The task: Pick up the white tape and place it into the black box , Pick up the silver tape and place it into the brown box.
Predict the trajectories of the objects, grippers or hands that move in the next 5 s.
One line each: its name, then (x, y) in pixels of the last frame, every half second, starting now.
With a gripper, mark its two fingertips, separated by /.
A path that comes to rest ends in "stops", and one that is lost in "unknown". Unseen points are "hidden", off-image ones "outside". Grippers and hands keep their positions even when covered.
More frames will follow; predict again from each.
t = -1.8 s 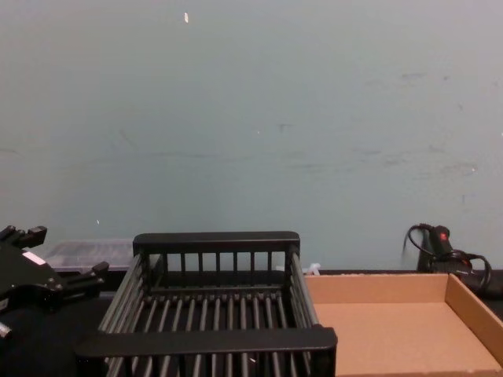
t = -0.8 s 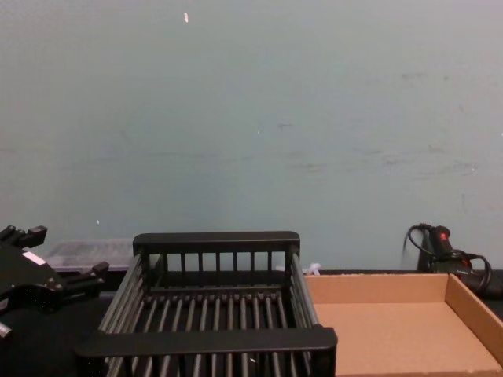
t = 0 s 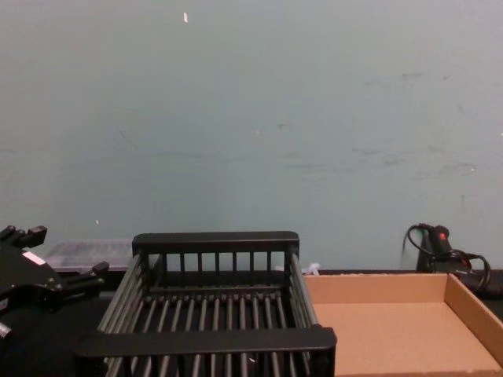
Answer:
white tape roll: hidden hidden hidden (501, 375) (490, 342) (429, 316) (367, 290) (331, 269) (299, 258) (269, 248) (255, 256)
robot's right gripper: outside outside outside outside outside (445, 280)/(452, 278) (392, 258)/(399, 255) (360, 240)/(367, 238) (329, 230)/(335, 228) (298, 221)/(304, 219) (276, 234)/(282, 232)

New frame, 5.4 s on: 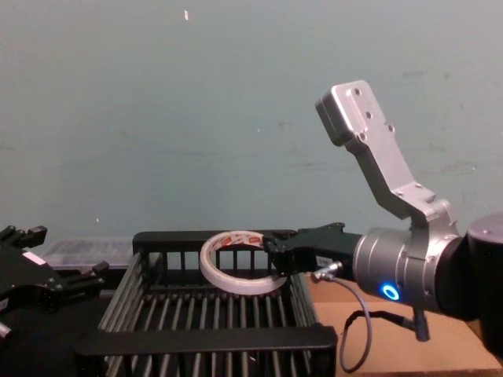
white tape roll: (244, 262) (246, 318) (247, 331) stops
robot's right gripper: (271, 236)/(277, 234) (265, 237)/(282, 231) (251, 242)/(294, 227) (246, 244)/(299, 225) (239, 243)/(292, 224) (241, 250)/(297, 230) (256, 258)/(315, 235) (272, 273)/(333, 244) (289, 308)/(348, 268) outside/(354, 325) outside/(353, 364)

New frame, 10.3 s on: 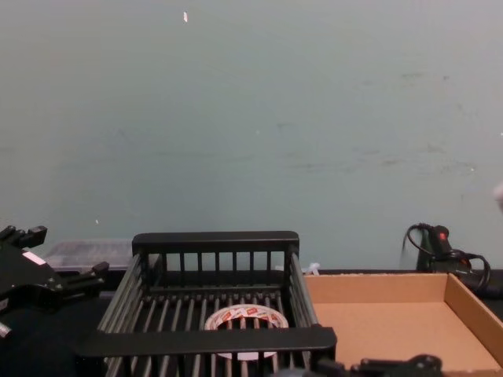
silver tape roll: (297, 375) (301, 354) (322, 314) (354, 268) (377, 260) (391, 266) (396, 283) (390, 291) (390, 310) (391, 329) (391, 333)
robot's right gripper: (308, 375)/(318, 369) (321, 321)/(331, 316) (341, 281)/(351, 278) (376, 240)/(385, 240) (399, 235)/(408, 235) (410, 242)/(419, 241) (414, 259)/(423, 259) (406, 268)/(415, 267) (405, 267)/(414, 266) (391, 267)/(423, 263) (380, 269)/(435, 263)

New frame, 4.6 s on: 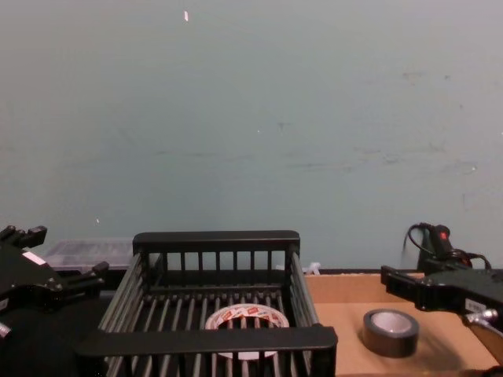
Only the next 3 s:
robot's right gripper: (388, 267)/(426, 263) (380, 268)/(435, 262) (376, 267)/(434, 256) (380, 260)/(441, 246) (387, 253)/(452, 239) (390, 256)/(456, 243) (390, 257)/(455, 243)

